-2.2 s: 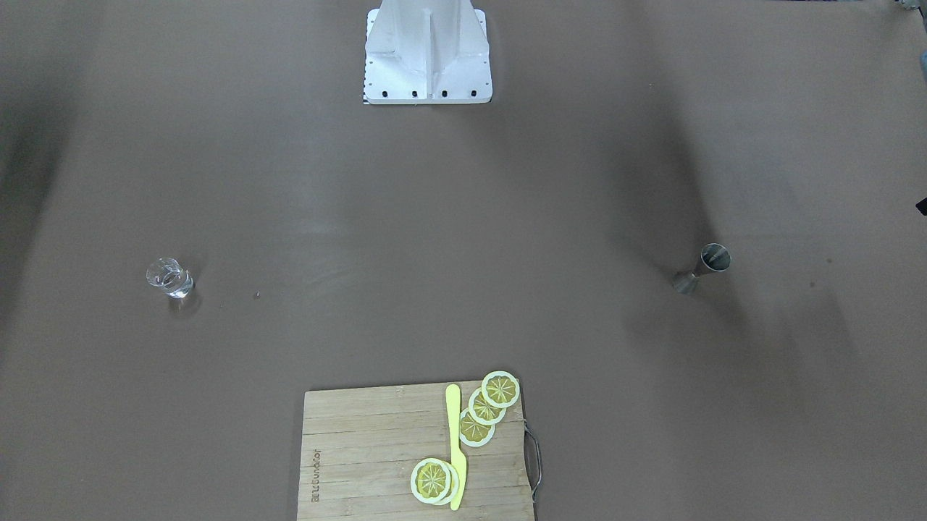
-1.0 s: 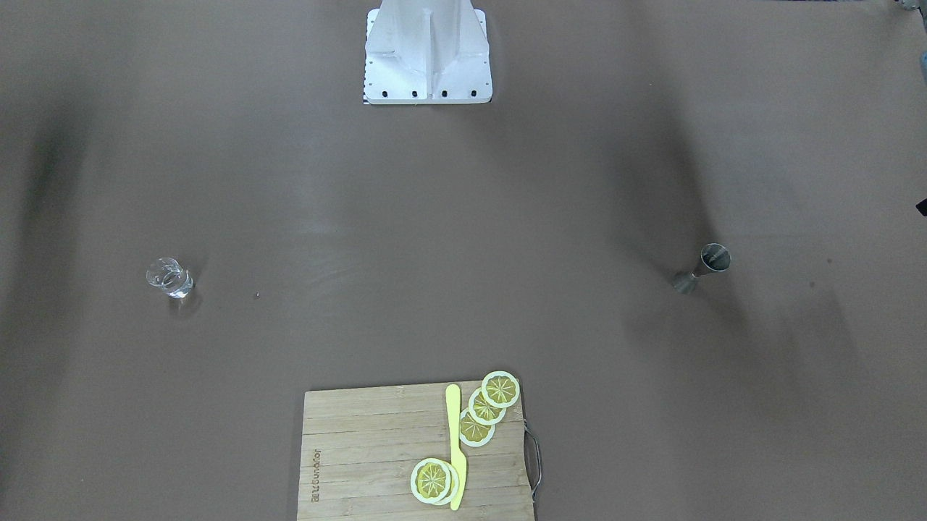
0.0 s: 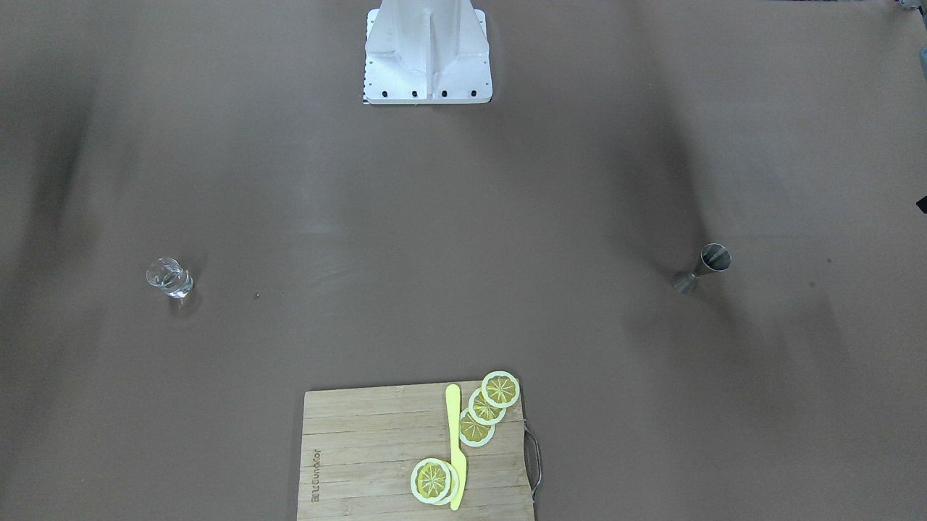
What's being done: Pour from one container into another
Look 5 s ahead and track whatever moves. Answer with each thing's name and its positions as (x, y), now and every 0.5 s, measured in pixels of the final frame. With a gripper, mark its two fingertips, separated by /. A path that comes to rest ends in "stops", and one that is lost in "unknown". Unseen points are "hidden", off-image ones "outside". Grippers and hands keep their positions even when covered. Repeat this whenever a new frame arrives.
robot's left gripper: outside/(921, 208) outside/(920, 190) outside/(901, 169) (900, 153)/(861, 169) (774, 144)/(732, 160) (738, 139)/(693, 150) (722, 150)/(675, 158) (706, 160)/(661, 163) (687, 166)/(638, 167) (699, 182)/(648, 186) (704, 197)/(655, 204)
robot's right gripper: outside (54, 181)/outside (64, 184)/(15, 222) (71, 180)/(26, 222) (74, 181)/(31, 224) (83, 191)/(41, 236) (92, 173)/(55, 221) (88, 166)/(54, 214) (72, 193)/(30, 238) (90, 215)/(50, 260) (118, 226)/(81, 271)

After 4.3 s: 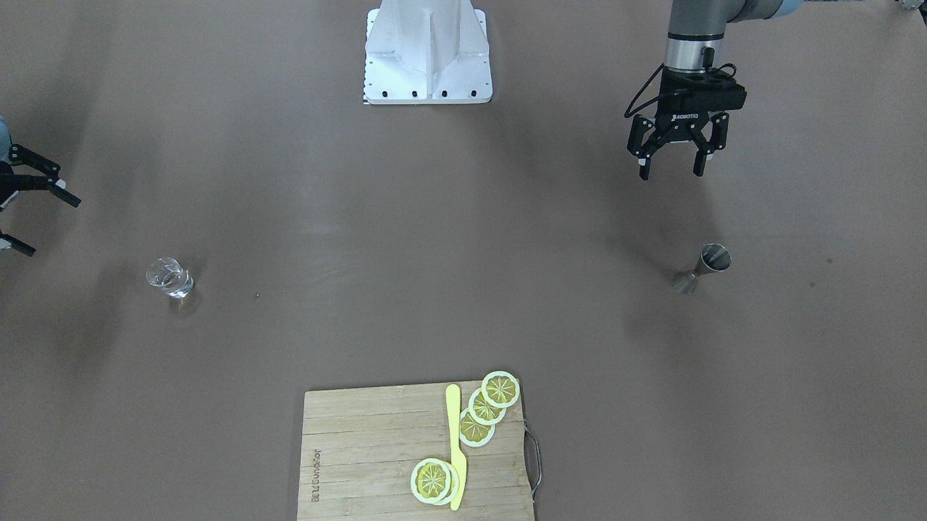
robot's left gripper: (695, 176)/(645, 179) (705, 189)/(655, 195) (703, 208)/(655, 216) (706, 221)/(658, 230) (708, 236)/(661, 246) (712, 245)/(665, 255) (716, 254)/(668, 264) (730, 262)/(682, 275) (724, 272)/(678, 285) stops
robot's right gripper: (78, 206)/(36, 250) (106, 224)/(68, 268) (130, 227)/(95, 271) (145, 226)/(114, 270) (148, 238)/(117, 282) (145, 245)/(111, 289) (152, 240)/(116, 284) (160, 237)/(125, 281) (163, 241)/(129, 284) (170, 247)/(137, 290) (178, 254)/(146, 298)

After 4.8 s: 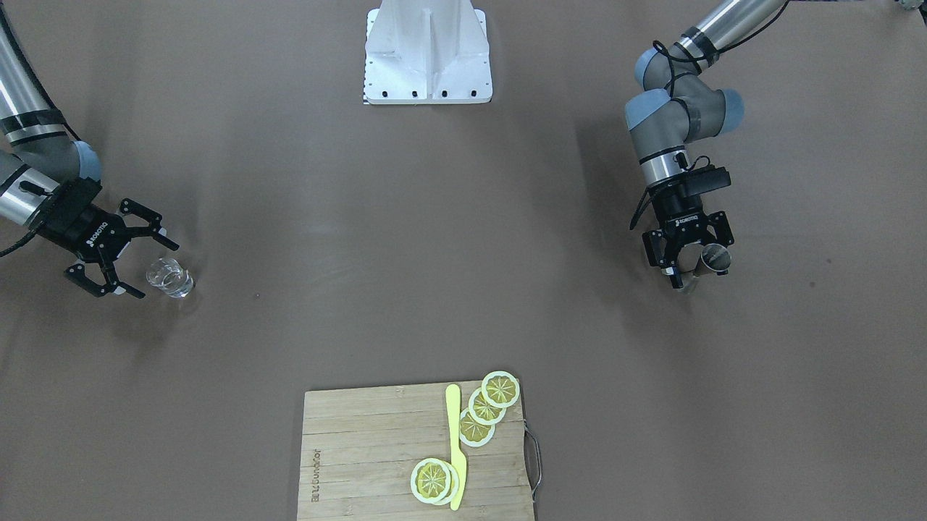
steel double-cone jigger: (702, 268) (702, 268) (702, 268) (702, 268) (689, 266) (654, 267) (610, 263) (565, 257) (519, 251) (496, 244) (482, 237)
robot's left gripper: (722, 276)/(681, 288) (722, 278)/(685, 289) (716, 283)/(692, 290) (708, 285)/(698, 288) (704, 284)/(693, 286) (665, 289)/(652, 290) (605, 297)/(591, 296) (540, 285)/(526, 284) (517, 280)/(503, 277) (506, 274)/(492, 270) (488, 271)/(476, 266)
robot's right gripper: (175, 251)/(143, 295) (181, 257)/(150, 300) (184, 258)/(153, 302) (187, 262)/(157, 305) (188, 265)/(162, 303) (191, 269)/(168, 303) (192, 272)/(172, 301) stops

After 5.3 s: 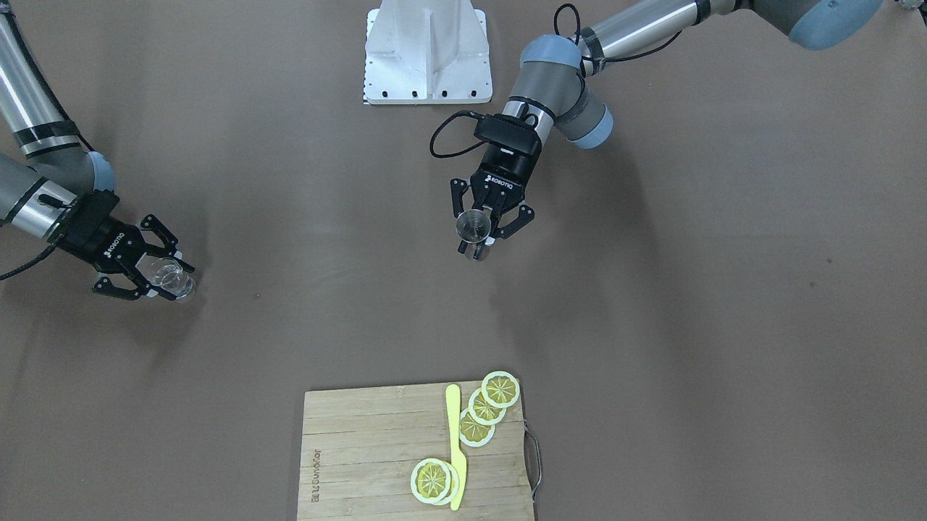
small clear glass cup: (171, 278) (172, 273) (173, 269) (189, 261) (208, 244) (231, 224) (256, 202) (282, 180) (303, 167) (320, 161) (337, 156)
steel double-cone jigger: (475, 233) (462, 224) (449, 214) (425, 195) (416, 182) stops
robot's left gripper: (475, 261)/(463, 256) (460, 251)/(449, 245) (447, 241)/(436, 234) (422, 220)/(414, 212) (406, 203)/(399, 194) stops
robot's right gripper: (191, 273)/(174, 297) (193, 268)/(176, 293) (199, 264)/(181, 290) (215, 258)/(196, 285) (237, 240)/(219, 269) (253, 219)/(238, 249) (274, 196)/(262, 227) (302, 172)/(293, 203) (343, 164)/(335, 195) (367, 164)/(361, 194) (365, 159)/(360, 189)

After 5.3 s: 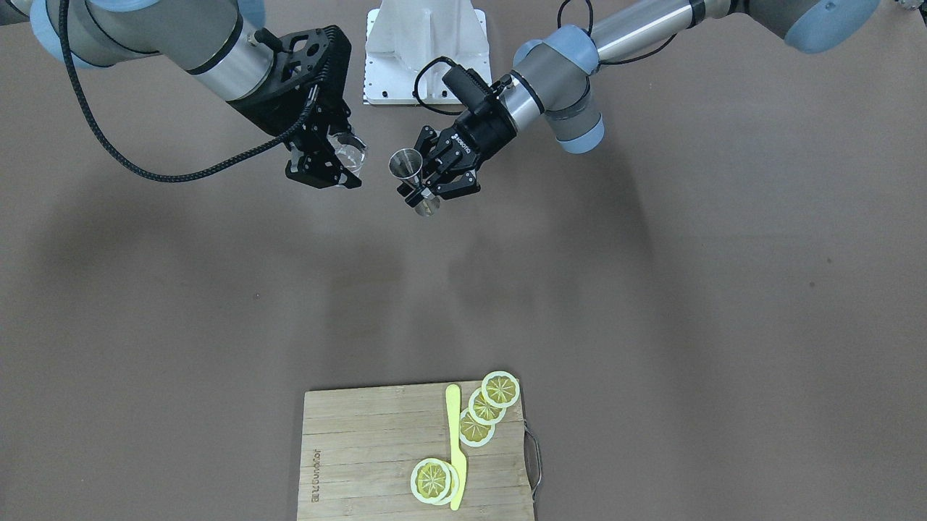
small clear glass cup: (346, 153) (351, 147) (357, 141) (363, 138) (367, 137) (371, 135) (373, 135) (372, 135) (371, 136) (375, 152) (380, 168)
steel double-cone jigger: (414, 181) (417, 185) (420, 188) (424, 192) (427, 193) stops
robot's left gripper: (407, 204)/(400, 196) (408, 206)/(401, 197) (413, 213)/(406, 204) (417, 217)/(410, 209) (416, 216)/(409, 208) (421, 218)/(414, 209) stops
robot's right gripper: (361, 156)/(356, 186) (365, 155)/(360, 184) (367, 149)/(362, 177) (372, 145)/(369, 173) (376, 143)/(373, 171) (378, 142)/(376, 169) (377, 141)/(375, 169) (373, 140)/(371, 167) (373, 142)/(372, 169) (375, 157)/(376, 185) (380, 170)/(382, 198)

